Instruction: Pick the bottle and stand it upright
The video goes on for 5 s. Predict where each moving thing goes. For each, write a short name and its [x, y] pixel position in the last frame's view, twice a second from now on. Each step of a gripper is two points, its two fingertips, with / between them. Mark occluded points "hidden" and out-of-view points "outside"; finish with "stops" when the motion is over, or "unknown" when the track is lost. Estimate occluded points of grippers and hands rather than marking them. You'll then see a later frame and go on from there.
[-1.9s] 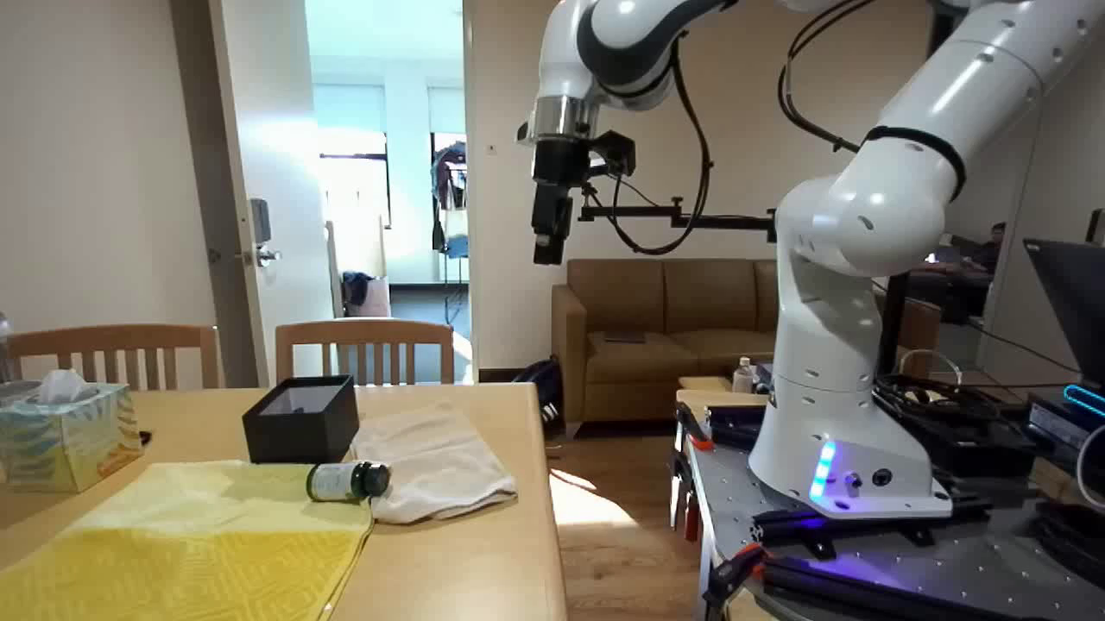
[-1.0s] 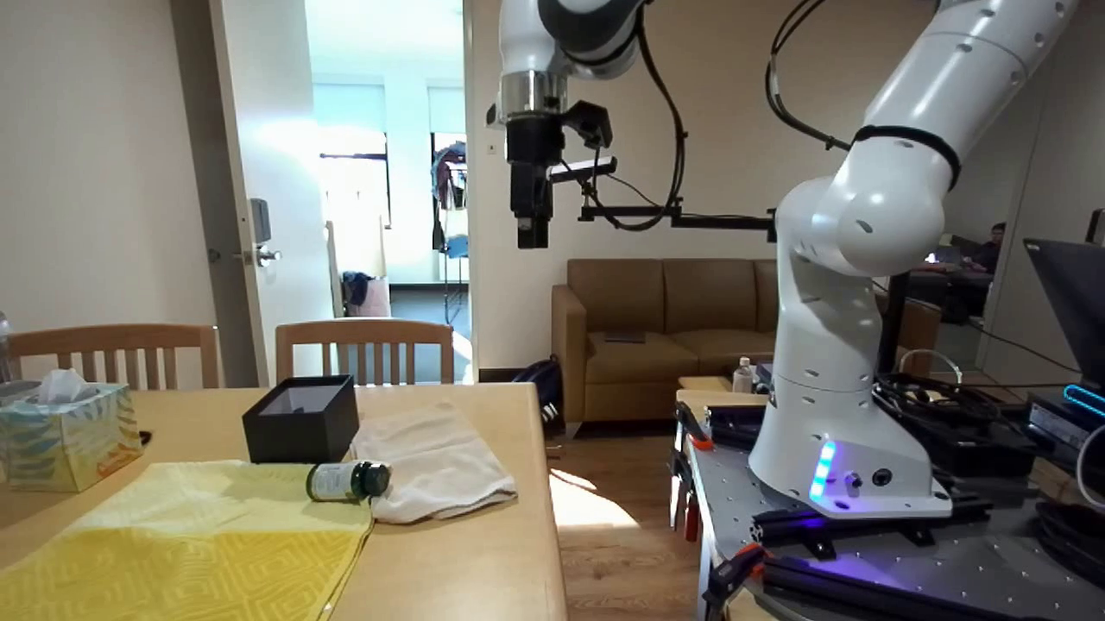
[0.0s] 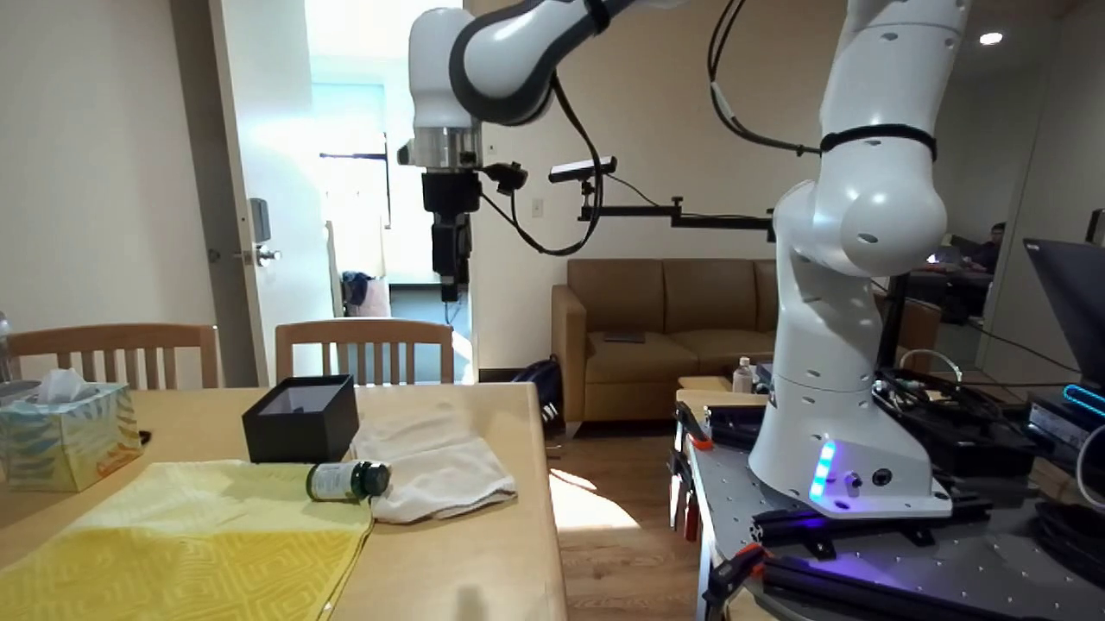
gripper: [463, 283]/[451, 299] [415, 352]/[394, 372] [386, 406]/[357, 430] [376, 404]/[348, 436] [354, 445]/[323, 481] [374, 450]/[340, 484] [384, 460]/[346, 493] [394, 451]/[354, 485] [395, 451]/[355, 485] [397, 456]/[359, 490] [395, 465]/[360, 502]

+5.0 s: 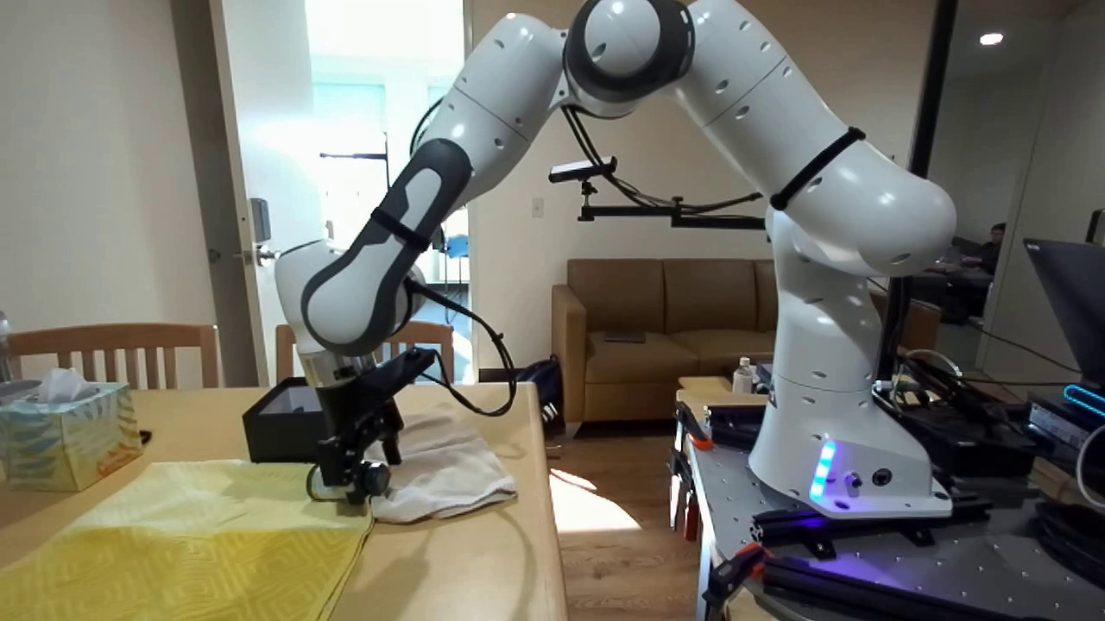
gripper: [395, 465]/[360, 502] [394, 486]/[369, 514] [384, 497]/[372, 511] [391, 483]/[363, 515] [387, 476]/[352, 514] [382, 483]/[357, 510] [375, 493]/[367, 503] [376, 487]/[369, 495] [381, 471]/[357, 496] [376, 466]/[360, 482] [373, 462]/[357, 477]

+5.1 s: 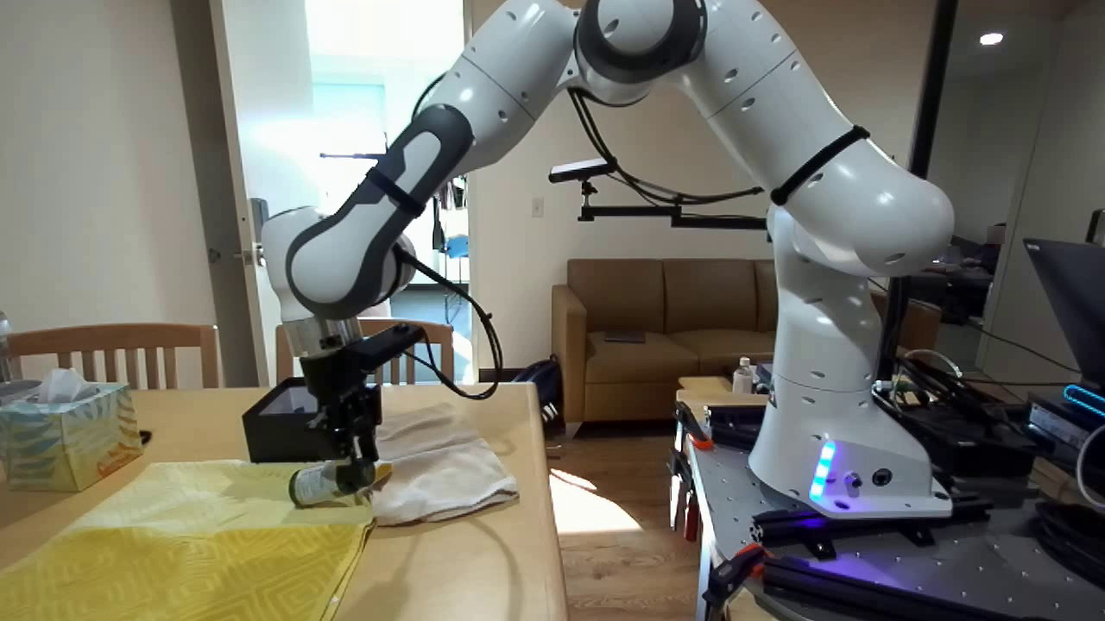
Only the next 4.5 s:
green pill bottle with white label: [330, 481] [325, 467] [372, 471] [422, 476] [457, 483] [449, 497] [443, 509] [451, 513] [458, 526] [459, 525]
gripper: [371, 461]/[355, 477] [364, 439]/[348, 453] [431, 404]/[420, 415] [467, 414]/[458, 425] [468, 437]/[456, 448] [450, 455]/[436, 475] [453, 459]/[440, 481] [461, 463]/[448, 485] [463, 476]/[450, 499] [458, 472]/[434, 511]

